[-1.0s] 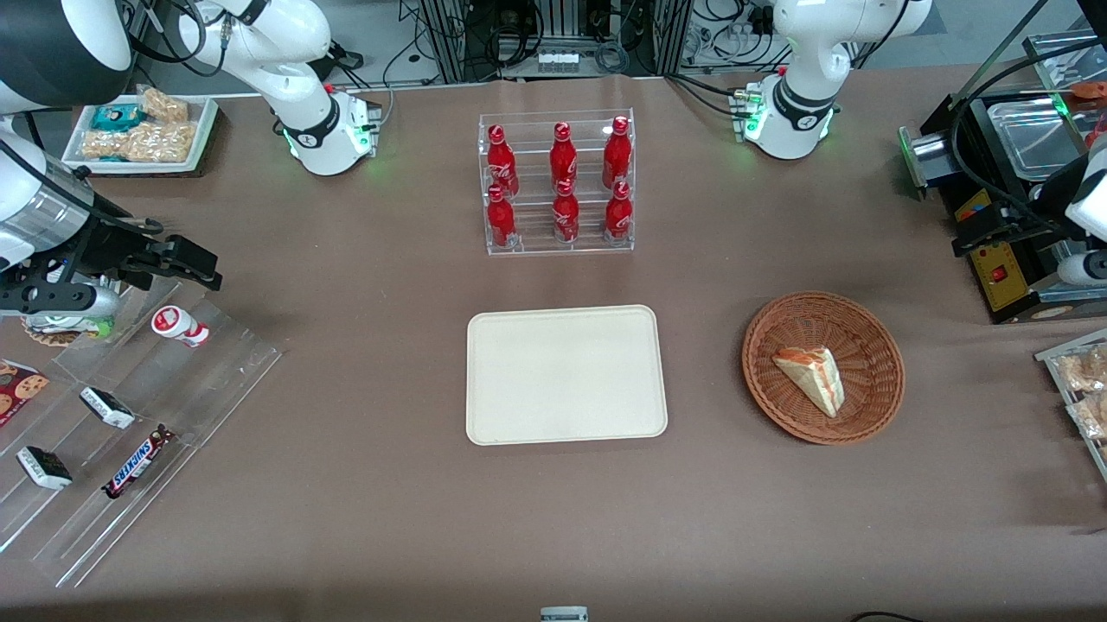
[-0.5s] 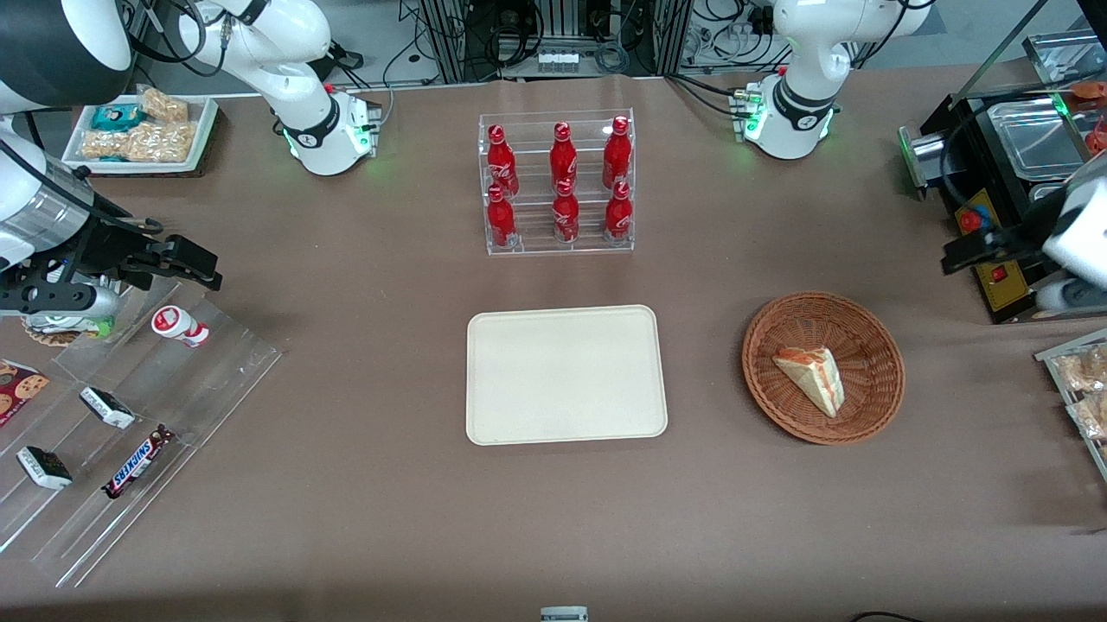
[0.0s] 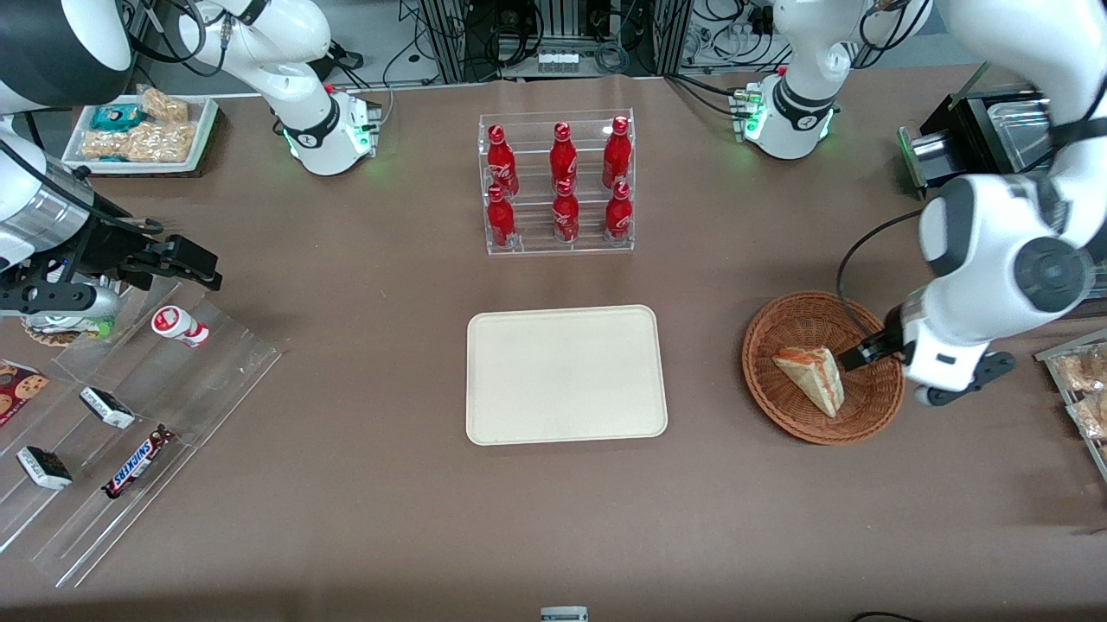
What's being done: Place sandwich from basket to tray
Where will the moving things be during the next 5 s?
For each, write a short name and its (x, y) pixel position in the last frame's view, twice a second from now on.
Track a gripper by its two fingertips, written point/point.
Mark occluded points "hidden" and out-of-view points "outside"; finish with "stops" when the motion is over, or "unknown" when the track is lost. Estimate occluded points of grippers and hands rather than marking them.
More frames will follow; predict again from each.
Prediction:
triangular sandwich: (813, 377) (813, 377) (813, 377) (782, 365) (617, 360) (588, 363) (576, 365) stops
gripper: (848, 360)/(895, 336) (808, 374)/(844, 344) (809, 379)/(830, 362) (792, 358)/(800, 353) (612, 336)/(619, 334) (579, 351)/(587, 351) (557, 350)/(589, 347) (642, 386)/(697, 360) (874, 331)/(935, 305) (939, 260)/(1009, 252) (924, 273)/(996, 268)

